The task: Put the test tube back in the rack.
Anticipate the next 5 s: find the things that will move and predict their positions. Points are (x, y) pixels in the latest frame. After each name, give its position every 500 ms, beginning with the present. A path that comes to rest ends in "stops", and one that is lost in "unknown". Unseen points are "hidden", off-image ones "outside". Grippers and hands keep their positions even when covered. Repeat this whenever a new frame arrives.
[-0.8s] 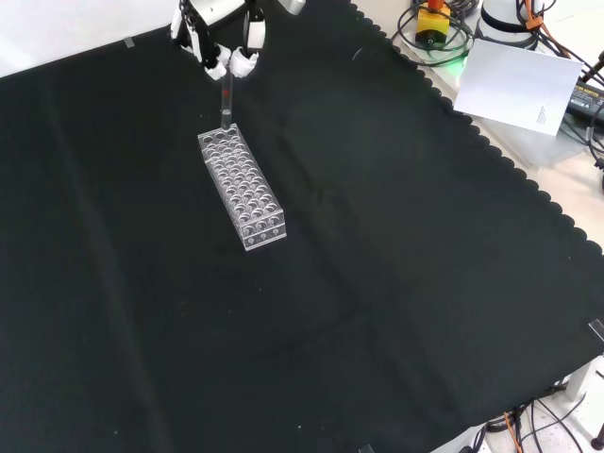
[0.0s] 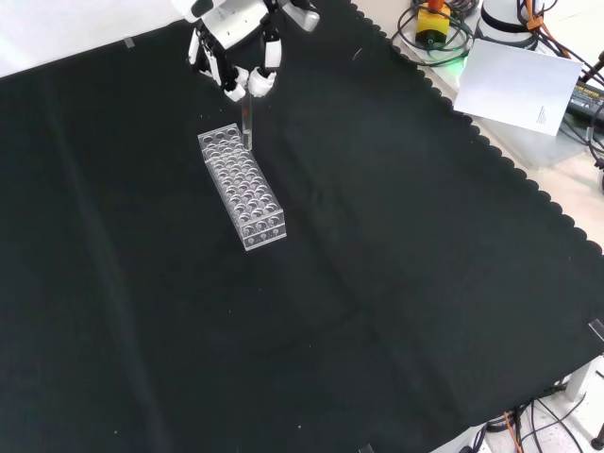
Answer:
clear test tube: (246, 117) (246, 120) (246, 123) (246, 126) (245, 128) (244, 131) (244, 132) (244, 134) (245, 136) (245, 140) (244, 143)
robot's hand: (252, 84) (254, 87) (252, 94) (250, 96) (248, 99) (248, 102) (248, 105) (248, 106) (248, 109) (250, 113) (249, 117)

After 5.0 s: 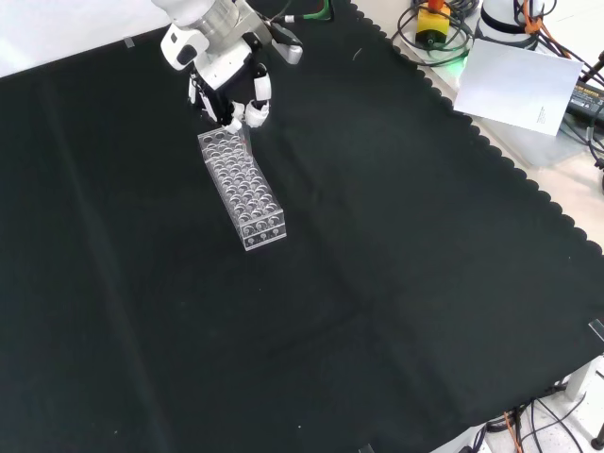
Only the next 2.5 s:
clear test tube: (244, 143) (243, 147) (244, 155) (247, 164) stops
robot's hand: (249, 117) (248, 121) (249, 129) (253, 140) (250, 151) (235, 150)

